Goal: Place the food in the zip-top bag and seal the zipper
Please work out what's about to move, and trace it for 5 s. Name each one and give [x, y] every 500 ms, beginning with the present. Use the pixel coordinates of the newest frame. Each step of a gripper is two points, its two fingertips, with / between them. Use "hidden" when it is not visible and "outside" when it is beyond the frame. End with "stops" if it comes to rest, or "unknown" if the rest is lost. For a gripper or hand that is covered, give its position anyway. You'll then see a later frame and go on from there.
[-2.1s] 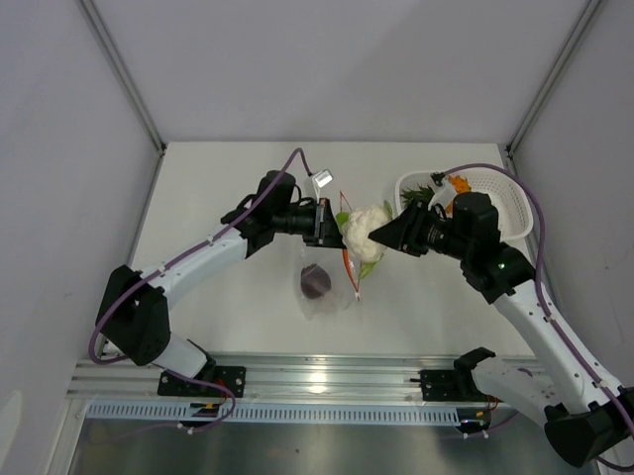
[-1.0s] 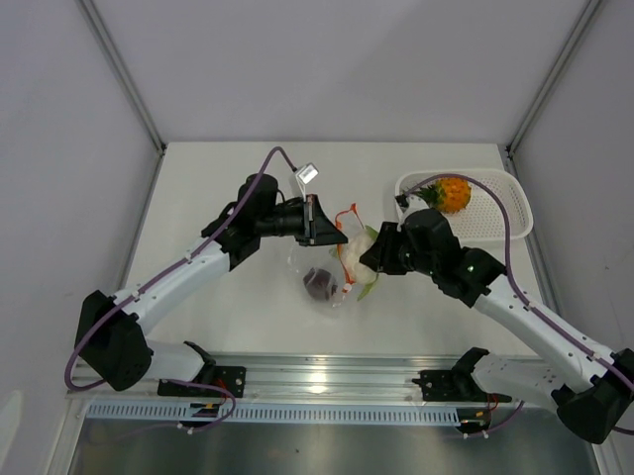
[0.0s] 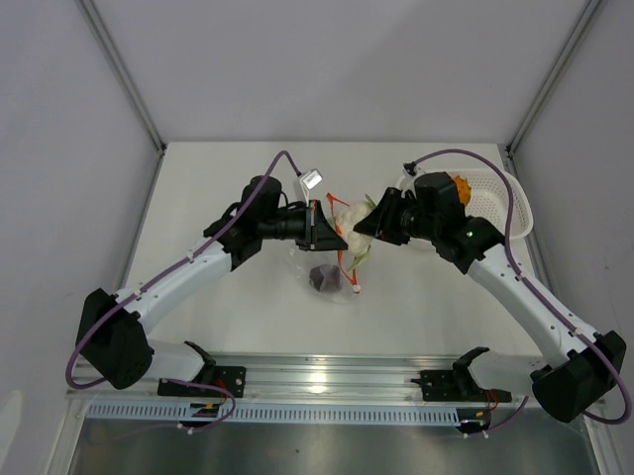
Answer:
clear zip-top bag with orange zipper: [330, 252] [327, 257] [323, 264] [326, 284] [334, 284] [348, 284] [335, 288] [325, 277] [342, 273] [341, 274] [344, 258]
white cauliflower with green leaves: [356, 229] [353, 228] [347, 226] [350, 245] [358, 248] [362, 260] [349, 267] [337, 274] [346, 269] [345, 270] [343, 259]
dark purple round fruit: [325, 278] [323, 279] [321, 282] [331, 313] [338, 317] [352, 321] [327, 323] [302, 298] [324, 296] [324, 298] [330, 289]
robot's right gripper: [356, 228]/[363, 231] [365, 222]/[370, 227] [348, 225]/[355, 227] [347, 250]/[353, 250] [356, 255]/[362, 253] [364, 267]/[370, 262] [351, 273]/[357, 271] [338, 265]/[357, 266] [373, 259]/[389, 259] [369, 275]/[377, 275] [362, 242]/[362, 242]

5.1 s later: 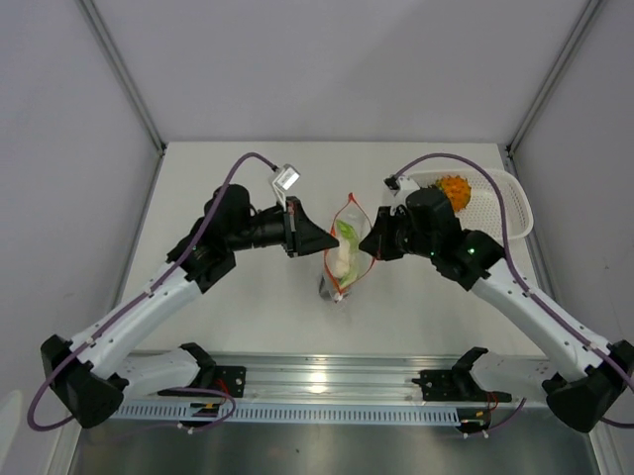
clear zip-top bag with orange zipper: [346, 252] [338, 265] [337, 278] [327, 277] [332, 280] stops
white cauliflower with green leaves: [343, 254] [340, 272] [338, 279] [324, 279] [336, 280] [335, 280] [336, 282] [338, 283] stops
dark purple round fruit: [332, 285] [323, 299] [324, 305] [312, 307] [320, 309] stops
robot's left gripper: [340, 242]/[340, 242] [335, 237]/[335, 237] [336, 247]/[336, 247] [332, 248]/[332, 248] [329, 253]/[329, 253] [327, 256]/[327, 256] [332, 260]/[332, 260] [333, 264]/[333, 264] stops
robot's right gripper: [360, 246]/[360, 246] [350, 238]/[350, 238] [355, 254]/[355, 254] [353, 237]/[374, 233] [381, 177]/[411, 178] [424, 173]/[454, 173] [426, 204]/[449, 188] [422, 205]/[437, 183] [421, 206]/[434, 184] [424, 197]/[429, 189] [435, 190]/[439, 185]

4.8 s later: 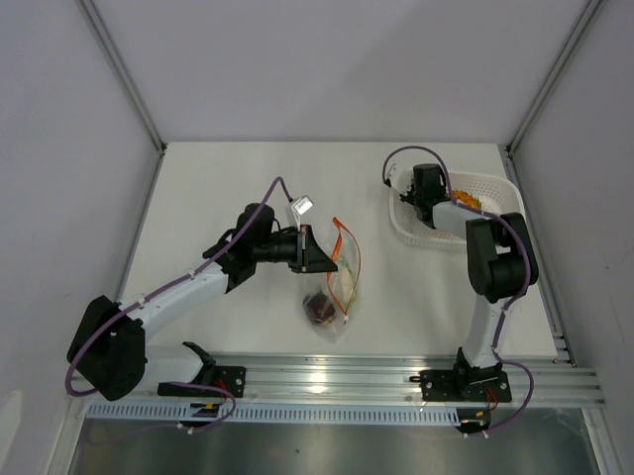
clear zip-top bag with orange zipper: [331, 281] [331, 281] [332, 280] [333, 283] [328, 286] [320, 291] [321, 291] [334, 281] stops
white cauliflower with green leaves: [342, 284] [342, 283] [341, 282] [338, 284] [333, 289] [327, 296] [326, 298] [330, 290] stops
dark purple round fruit: [319, 308] [318, 308] [318, 307] [321, 311] [317, 315] [300, 312] [297, 306] [306, 285] [302, 287] stops
small orange pineapple: [449, 200] [452, 190] [384, 196] [356, 229] [360, 243] [353, 264] [353, 273] stops
robot's left gripper: [337, 267]/[337, 267] [337, 266]/[337, 266] [340, 260]/[340, 260] [338, 254]/[338, 254] [338, 252]/[338, 252] [342, 252]/[342, 252] stops
robot's right gripper: [431, 198]/[435, 192] [437, 176]/[443, 172] [378, 166]/[385, 164] [354, 199]/[360, 198] [370, 214]/[375, 217] [361, 232]/[365, 236] [354, 234]/[375, 244] [377, 213]/[413, 224] [385, 274]/[400, 277] [379, 287]/[396, 290] [372, 295]/[384, 298]

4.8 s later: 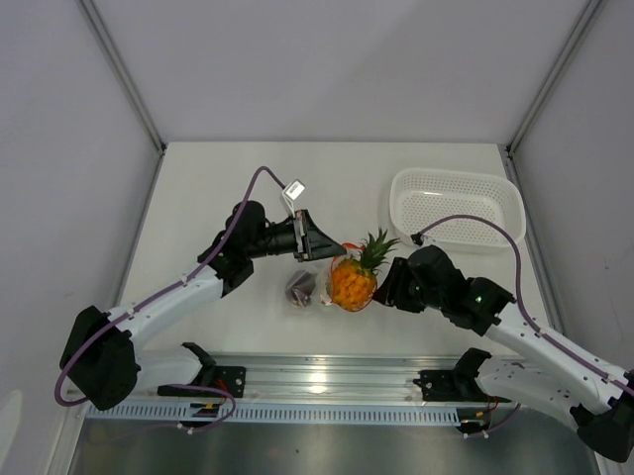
clear zip-top bag with orange zipper: [330, 282] [328, 280] [345, 278] [348, 288] [349, 288] [345, 275] [347, 264] [360, 262] [370, 269] [364, 269] [362, 268]
white cauliflower with green leaves: [330, 291] [331, 290] [353, 286] [353, 291] [352, 291] [340, 284] [344, 272] [374, 264] [392, 270] [383, 270] [380, 270]
dark purple round fruit: [300, 289] [299, 295] [339, 303] [348, 314] [350, 313] [341, 308] [351, 296] [390, 282] [407, 289] [397, 292] [395, 290]
small orange pineapple: [358, 275] [357, 267] [353, 258] [344, 260] [339, 261] [337, 251] [340, 251] [349, 265] [354, 269] [345, 268] [344, 269]
robot's left gripper: [346, 250]/[346, 250] [346, 250]/[346, 250] [340, 255]/[340, 255] [329, 272]/[329, 272] [324, 261]/[324, 261] [323, 242]/[323, 242] [322, 257]/[322, 257] [318, 232]/[318, 232] [312, 257]/[314, 258] [300, 270]/[306, 270] [301, 278]/[303, 278]
robot's right gripper: [374, 296]/[387, 299] [370, 290]/[377, 292] [374, 257]/[374, 257] [365, 262]/[365, 262] [367, 243]/[367, 243] [368, 229]/[368, 229] [364, 246]/[364, 246] [372, 224]/[372, 224] [363, 232]/[363, 232] stops

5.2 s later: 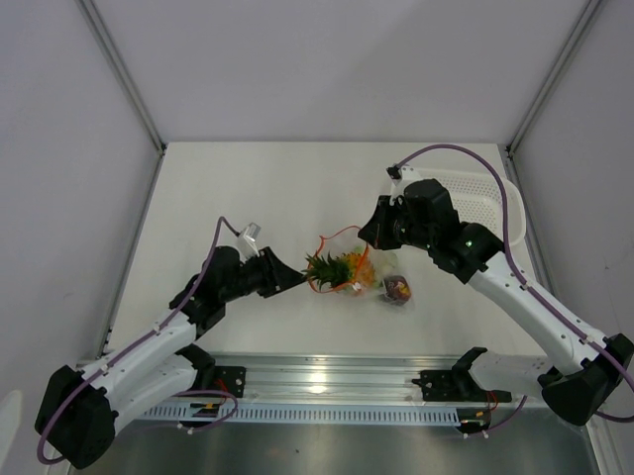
clear zip-top bag with orange zipper: [362, 267] [364, 266] [362, 268] [348, 267] [337, 270] [337, 272] [336, 273] [337, 274] [337, 278] [336, 285] [337, 287]
white cauliflower with green leaves: [380, 269] [381, 269] [380, 269] [354, 282] [327, 287] [326, 289] [326, 290] [327, 291] [327, 294] [327, 300] [327, 302]
dark purple round fruit: [396, 289] [398, 287] [393, 291] [365, 300] [335, 308] [334, 311] [333, 310] [334, 306] [336, 311] [338, 320] [339, 324]
small orange pineapple: [345, 270] [346, 271] [344, 268] [338, 260] [338, 264] [337, 272] [336, 272] [338, 268] [338, 275] [339, 284] [339, 288]
robot's left gripper: [300, 280]/[306, 277] [306, 278]/[312, 275] [313, 270]/[316, 269] [318, 256]/[318, 256] [319, 251]/[319, 251] [320, 253]/[320, 253] [321, 255]/[321, 255] [321, 260]/[321, 260] stops
robot's right gripper: [360, 233]/[360, 233] [360, 233]/[360, 233] [359, 233]/[359, 233] [358, 234]/[369, 233] [345, 221]/[365, 215] [339, 256]/[356, 250] [353, 252]/[353, 252] [340, 237]/[340, 237] [335, 264]/[335, 264] [321, 261]/[341, 244] [324, 252]/[345, 240]

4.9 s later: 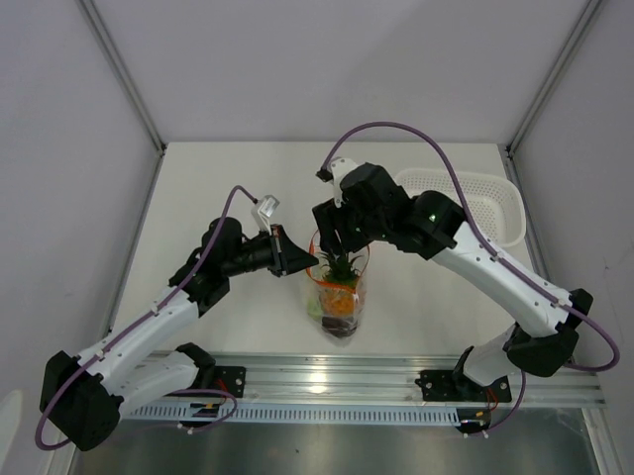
clear zip-top bag with orange zipper: [337, 287] [336, 289] [329, 292] [334, 286] [331, 297] [329, 295] [329, 293] [329, 292] [328, 290] [327, 304] [326, 323]
white cauliflower with green leaves: [327, 302] [327, 302] [318, 305] [330, 303] [334, 313] [333, 314] [333, 314] [332, 313] [333, 312] [333, 325] [333, 344]
dark purple round fruit: [339, 324] [338, 324] [333, 327] [338, 321] [336, 335] [335, 337] [335, 337] [333, 337] [335, 334] [341, 345] [349, 363]
small orange pineapple: [339, 288] [339, 291] [335, 290] [335, 286] [329, 299] [327, 298] [327, 296] [325, 296] [326, 294] [324, 306] [322, 323]
robot's left gripper: [318, 260]/[318, 260] [317, 261]/[317, 261] [318, 263]/[318, 263] [317, 262]/[317, 262] [316, 265]/[316, 265] [313, 266]/[313, 266] [313, 266]/[313, 266] [311, 265]/[311, 265] [310, 265]/[310, 265] [281, 249]/[300, 259] [316, 247]/[318, 286]
robot's right gripper: [322, 245]/[343, 232] [329, 282]/[350, 271] [336, 270]/[336, 270] [339, 267]/[339, 267] [327, 280]/[328, 279] [319, 275]/[331, 267] [342, 269]/[359, 260] [349, 313]/[366, 298] [342, 300]/[344, 299] [344, 294]/[344, 294] [341, 311]/[342, 310]

